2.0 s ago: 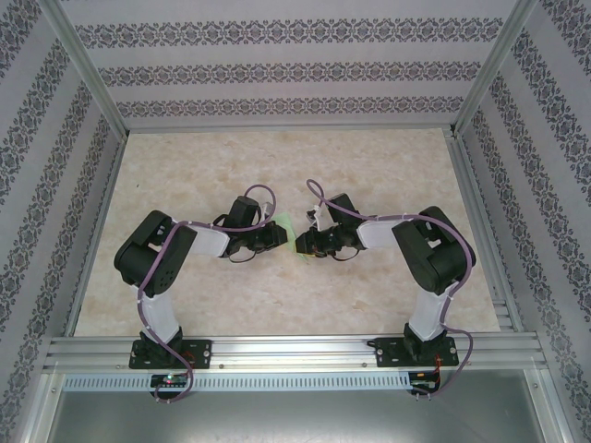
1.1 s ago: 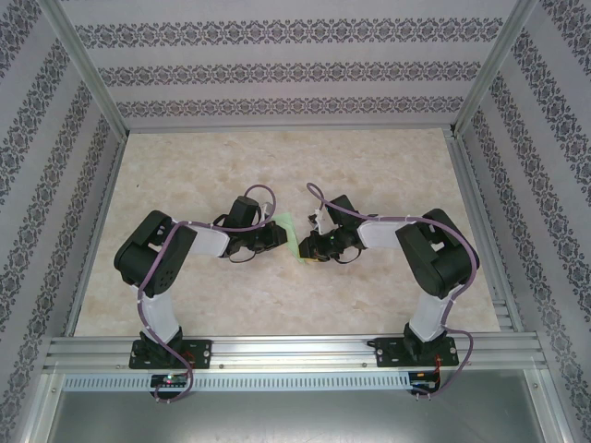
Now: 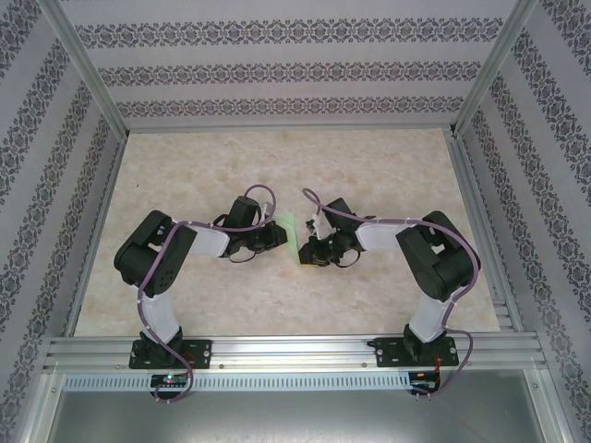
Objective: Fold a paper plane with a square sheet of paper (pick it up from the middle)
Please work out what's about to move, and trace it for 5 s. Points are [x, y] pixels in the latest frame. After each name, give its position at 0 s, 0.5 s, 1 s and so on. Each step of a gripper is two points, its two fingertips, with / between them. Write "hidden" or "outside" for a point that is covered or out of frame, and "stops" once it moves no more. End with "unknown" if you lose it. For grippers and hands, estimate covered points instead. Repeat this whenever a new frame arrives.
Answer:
robot's right gripper: [298, 264]/[300, 264] [300, 265]/[300, 265] [298, 266]/[301, 266] [292, 256]/[295, 256] [291, 262]/[293, 262] [290, 265]/[292, 265] [293, 275]/[296, 275] [295, 276]/[297, 276] [295, 275]/[297, 274] [293, 269]/[295, 269] [295, 267]/[297, 266]

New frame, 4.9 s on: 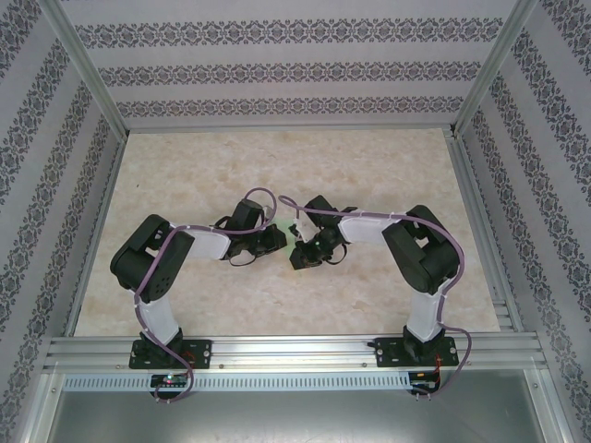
robot's right gripper: [293, 268]/[295, 268] [292, 260]/[294, 259] [294, 265]/[297, 264] [297, 269]/[299, 268] [302, 275]/[304, 275] [293, 261]/[294, 260] [294, 271]/[296, 271] [298, 274]/[299, 273] [299, 265]/[300, 265] [290, 264]/[291, 263] [294, 264]/[294, 264]

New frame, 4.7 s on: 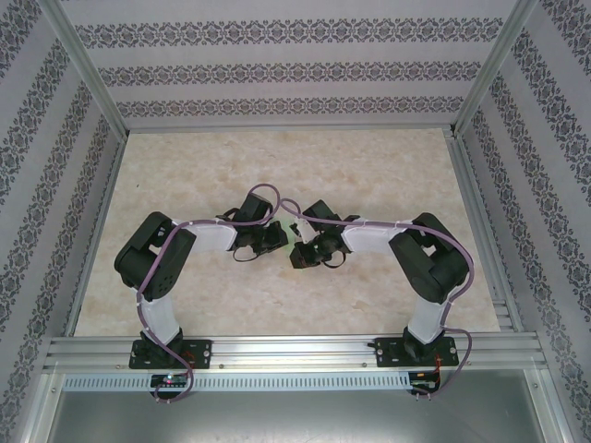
robot's left gripper: [283, 245]/[284, 244] [281, 246]/[284, 245] [290, 250]/[292, 249] [289, 251]/[291, 250] [280, 244]/[282, 244] [266, 234]/[267, 233] [258, 230]/[259, 229] [273, 225]/[275, 224] [289, 246]/[290, 245] [288, 246]/[289, 245] [279, 241]/[280, 241]

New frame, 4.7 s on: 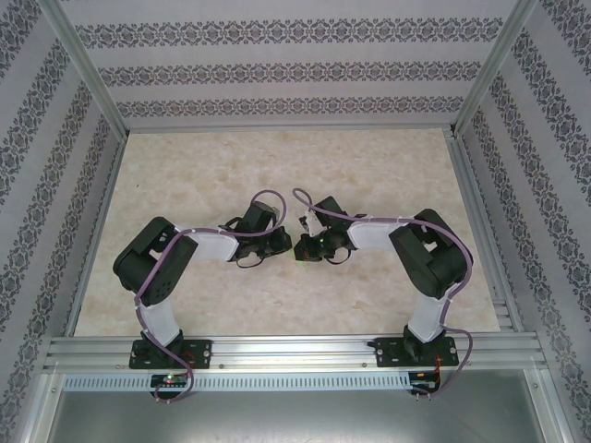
robot's left gripper: [288, 245]/[289, 245] [268, 237]/[270, 236] [249, 226]/[251, 225] [271, 225]/[273, 224] [264, 229]/[266, 228] [245, 228]/[247, 227] [240, 225]/[242, 224] [263, 223]/[271, 220] [265, 233]/[286, 228] [263, 240]/[283, 237] [260, 244]/[272, 242]
robot's right gripper: [295, 258]/[295, 258] [295, 258]/[296, 258] [295, 257]/[295, 257] [294, 257]/[295, 257] [294, 258]/[294, 258] [293, 257]/[293, 257] [292, 257]/[293, 257] [288, 254]/[295, 254] [318, 218]/[335, 222] [325, 222]/[344, 227] [325, 221]/[344, 226]

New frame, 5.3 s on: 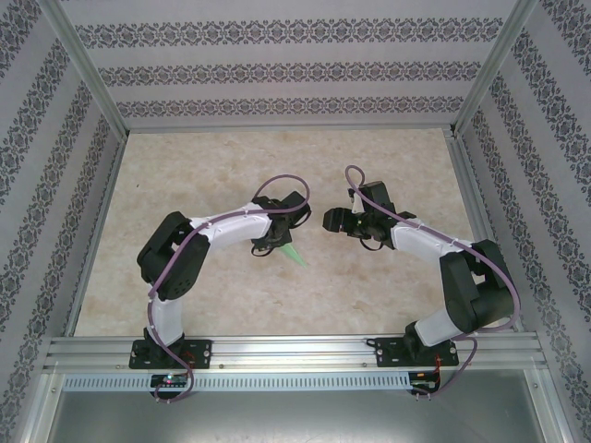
green paper plane: [284, 246] [282, 243] [310, 216] [308, 223] [306, 229] [305, 234] [306, 234] [307, 235] [307, 234] [316, 234] [319, 233]
robot's left gripper: [263, 242]/[270, 240] [270, 231]/[270, 231] [298, 210]/[299, 210] [299, 229]/[299, 229] [294, 231]/[294, 231] [294, 232]/[294, 232] [295, 231]/[295, 230] [297, 232]/[297, 232] [295, 233]/[296, 232] [266, 224]/[286, 216] [241, 228]/[269, 217]
robot's right gripper: [325, 221]/[344, 226] [328, 221]/[346, 226] [338, 211]/[356, 219] [312, 224]/[324, 228] [303, 230]/[314, 234] [302, 234]/[314, 237] [298, 241]/[312, 244] [299, 248]/[312, 250] [309, 248]/[312, 249] [319, 242]/[320, 242] [321, 245]/[324, 245]

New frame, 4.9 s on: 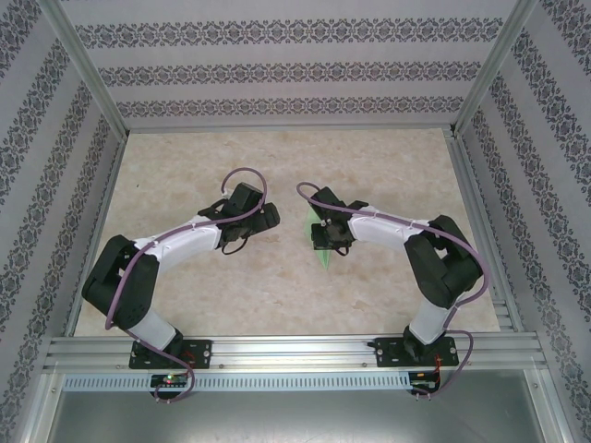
green paper plane: [319, 234] [322, 232] [318, 226] [313, 212] [307, 191] stops
robot's left gripper: [243, 228]/[271, 216] [241, 229]/[269, 217] [237, 229]/[266, 218] [225, 235]/[254, 221] [223, 236]/[251, 223] [221, 236]/[250, 223] [196, 207]/[228, 195] [145, 219]/[179, 206] [162, 210]/[195, 206] [175, 207]/[206, 207] [176, 200]/[208, 201]
robot's right gripper: [321, 244]/[323, 244] [321, 245]/[325, 245] [321, 245]/[323, 245] [307, 205]/[307, 205] [306, 202]/[308, 202] [305, 204]/[309, 204] [313, 159]/[345, 161] [409, 189]/[442, 201] [396, 192]/[429, 198] [392, 194]/[424, 198] [392, 191]/[424, 195]

